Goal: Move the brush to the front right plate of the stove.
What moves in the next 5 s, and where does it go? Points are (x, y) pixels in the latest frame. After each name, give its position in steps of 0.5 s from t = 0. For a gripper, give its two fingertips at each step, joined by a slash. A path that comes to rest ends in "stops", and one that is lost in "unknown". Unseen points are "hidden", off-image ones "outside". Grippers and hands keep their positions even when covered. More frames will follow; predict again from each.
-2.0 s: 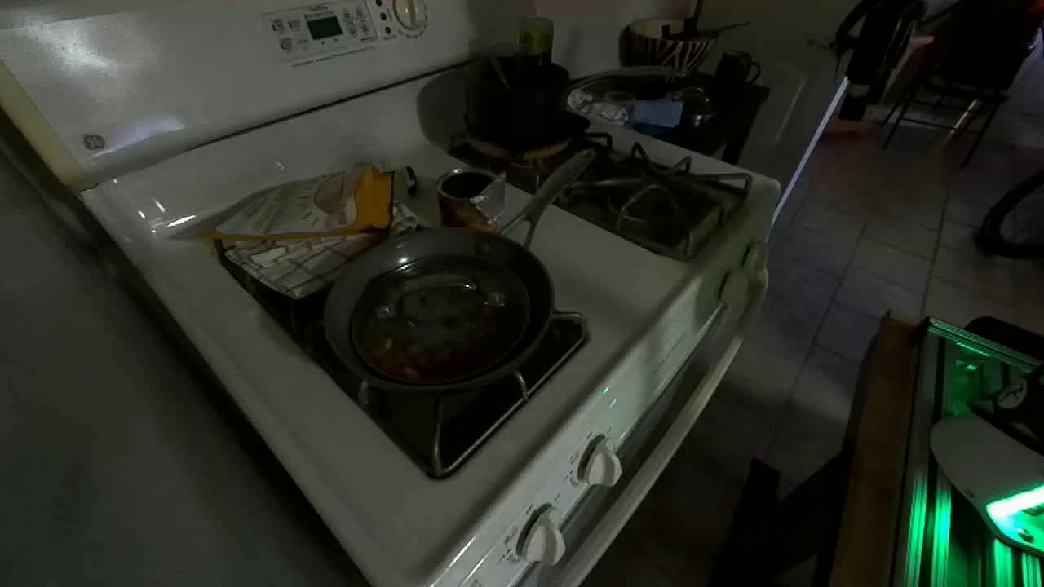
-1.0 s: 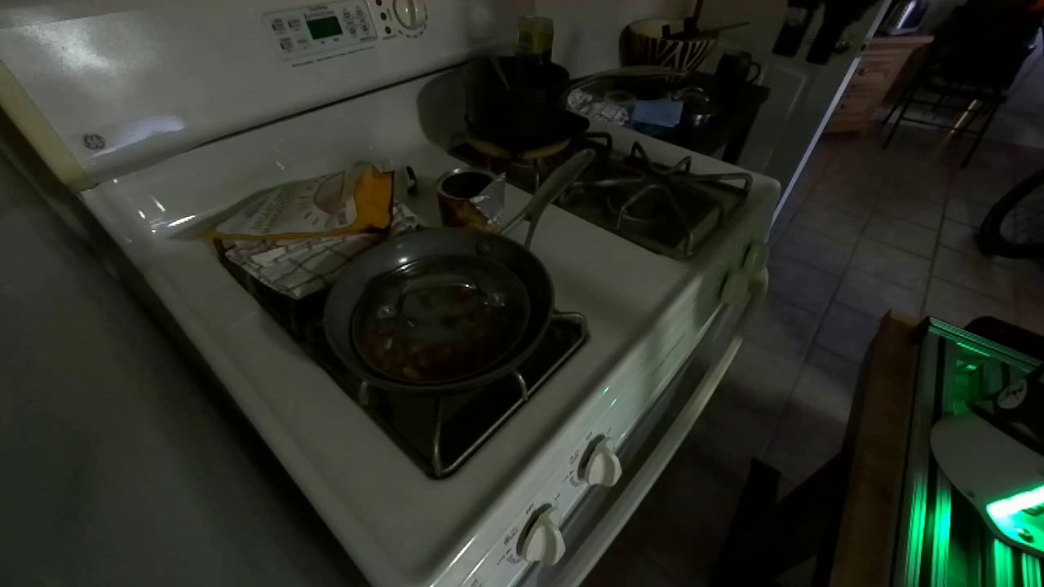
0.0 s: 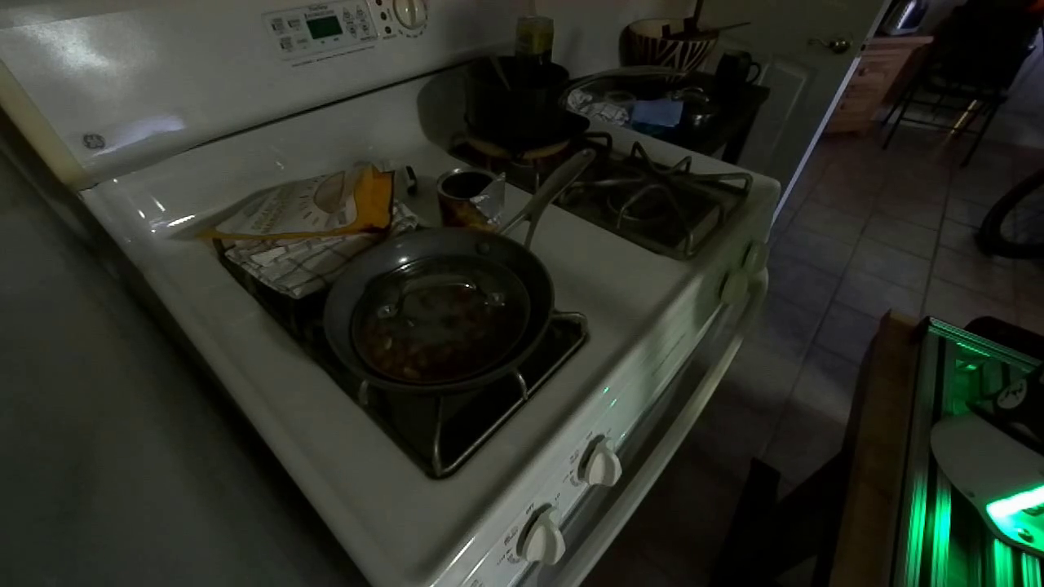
dish brush with white bristles: (401, 183) (401, 183) (401, 183) (401, 183) (401, 183) (401, 183) (401, 183) (401, 183) (402, 183) (407, 170) (421, 106)
gripper: outside outside (542, 69)/(462, 61) (518, 75)/(437, 63) (448, 120)/(378, 100) (432, 124)/(370, 111) (436, 159)/(392, 159) (433, 180)/(402, 182) (433, 188)/(416, 190) (426, 181)/(415, 182) (436, 114)/(423, 116)

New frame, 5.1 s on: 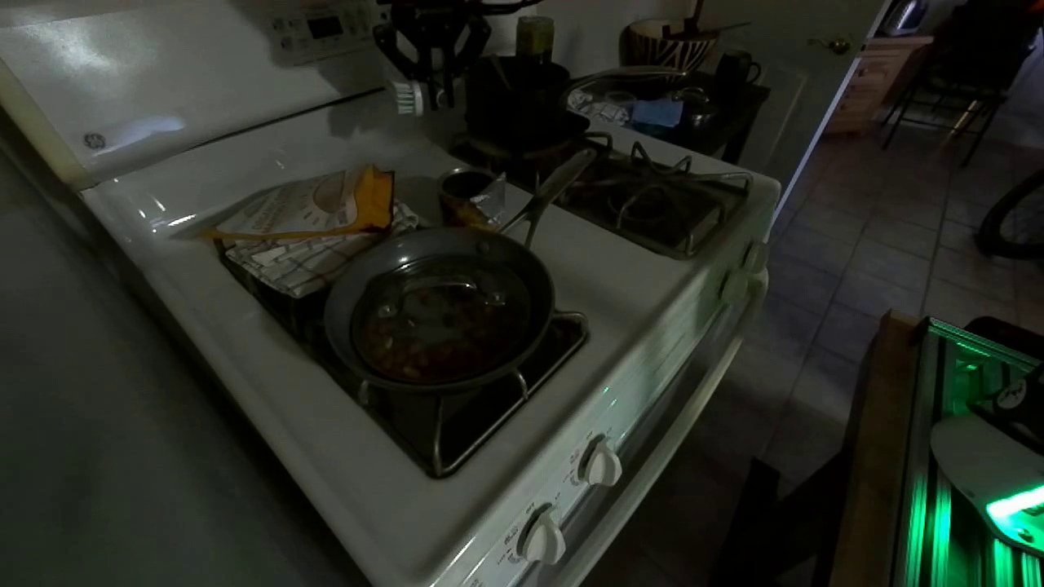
dish brush with white bristles: (423, 98) (527, 70) (614, 78) (638, 76) (682, 79) (698, 92) (695, 95) hidden hidden hidden hidden
gripper: (447, 106)/(434, 108) (566, 70)/(553, 74) (667, 81)/(653, 85) (677, 74)/(664, 80) (739, 52)/(727, 62) (767, 64)/(756, 76) (757, 45)/(746, 58) (742, 60)/(734, 75) (701, 101)/(695, 114) (685, 119)/(680, 131) (693, 122)/(688, 134)

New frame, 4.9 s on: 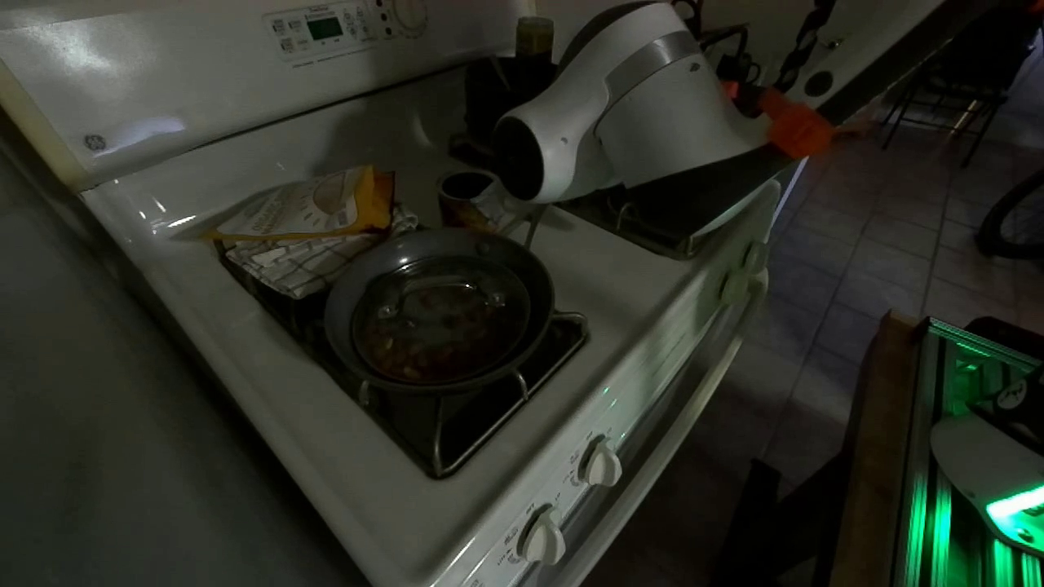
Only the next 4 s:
gripper: (692, 121)/(686, 133) (702, 120)/(697, 133) (704, 120)/(699, 132) (700, 127)/(696, 140) (695, 124)/(690, 137) (696, 102)/(676, 150) (678, 106)/(654, 171) (664, 76)/(634, 143) (670, 25)/(638, 88)

